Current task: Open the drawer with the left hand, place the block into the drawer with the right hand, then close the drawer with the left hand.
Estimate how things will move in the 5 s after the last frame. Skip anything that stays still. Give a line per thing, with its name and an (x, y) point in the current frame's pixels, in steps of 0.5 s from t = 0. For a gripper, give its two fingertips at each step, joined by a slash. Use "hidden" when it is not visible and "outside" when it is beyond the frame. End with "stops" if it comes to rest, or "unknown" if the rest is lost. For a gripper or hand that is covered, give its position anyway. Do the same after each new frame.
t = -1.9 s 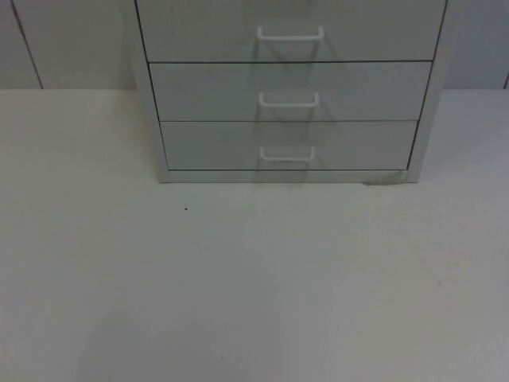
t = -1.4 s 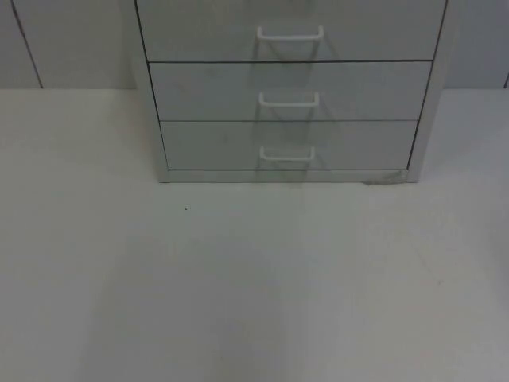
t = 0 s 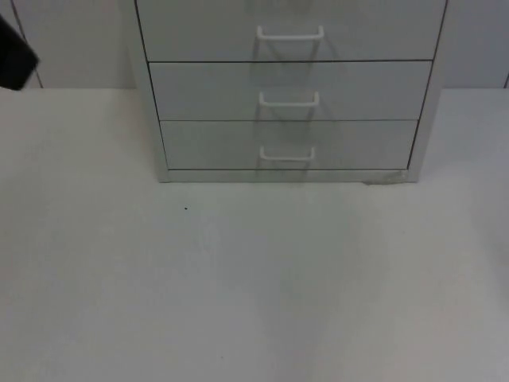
white drawer with handle: (288, 146) (288, 146) (288, 146) (288, 146) (288, 146) (288, 146) (288, 146) (288, 147) (288, 159) (289, 197) (289, 204)
robot's left gripper: outside/(16, 70) (217, 164)/(224, 253) (265, 236)/(252, 293) (293, 216)/(282, 263) (272, 168)/(267, 207) (287, 156)/(285, 194) (281, 158)/(278, 194) (280, 167)/(280, 171) (283, 199)/(283, 203) (284, 297)/(284, 302) (283, 300)/(282, 305)

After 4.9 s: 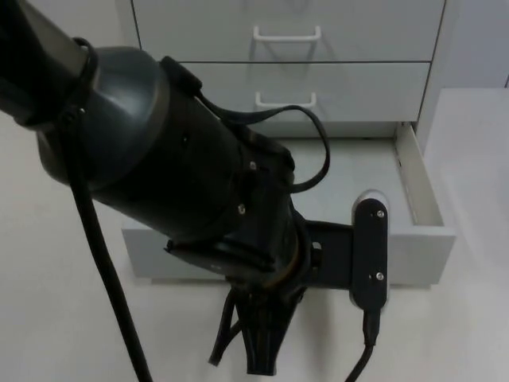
robot's left gripper: (283, 299)/(282, 304) (287, 298)/(285, 345) (336, 254)/(340, 319) outside/(297, 67) outside outside/(52, 122) outside/(62, 123) stops

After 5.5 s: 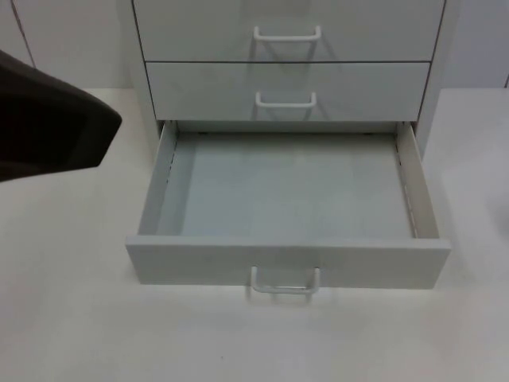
blue block: hidden hidden hidden (461, 103) (350, 169) (326, 212) (317, 212) stops
robot's left gripper: outside/(63, 123) outside/(63, 123) outside/(64, 122) outside/(64, 122) outside/(64, 122) outside/(64, 122) outside/(63, 121) outside/(62, 122) outside/(72, 106) outside/(77, 96) outside/(79, 93)
robot's right gripper: outside outside outside (423, 124)/(469, 113) (327, 184)/(367, 175) (310, 232)/(346, 223) (293, 214)/(347, 202) (375, 25)/(449, 6) (497, 14)/outside outside outside

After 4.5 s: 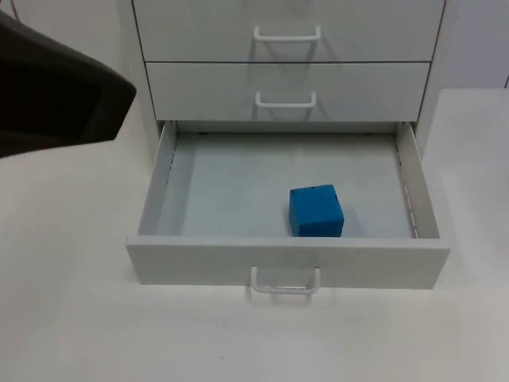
white drawer with handle: (288, 206) (288, 206) (288, 206) (288, 206) (288, 206) (288, 206) (287, 204) (287, 193) (286, 170) (286, 156) (286, 148)
blue block: (317, 212) (317, 212) (317, 212) (317, 212) (317, 212) (316, 211) (316, 209) (315, 190) (313, 152) hidden hidden
robot's left gripper: outside/(77, 96) outside/(79, 93) outside/(77, 97) (53, 86)/(81, 129) (231, 268)/(231, 268) (272, 321)/(272, 321) (271, 267)/(271, 267) (280, 244)/(280, 244) (283, 190)/(283, 190) (278, 155)/(278, 155) (271, 147)/(271, 147)

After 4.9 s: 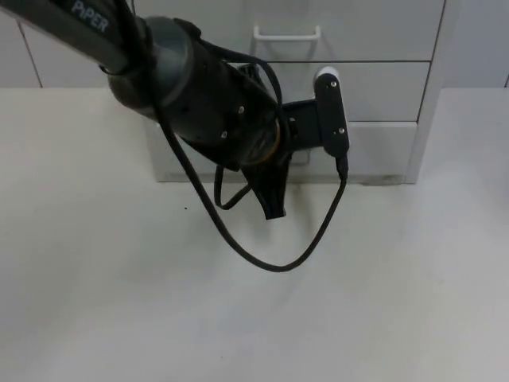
robot's left gripper: (273, 152)/(273, 152) (268, 142)/(268, 142) (304, 96)/(304, 96) outside outside outside outside outside outside outside outside

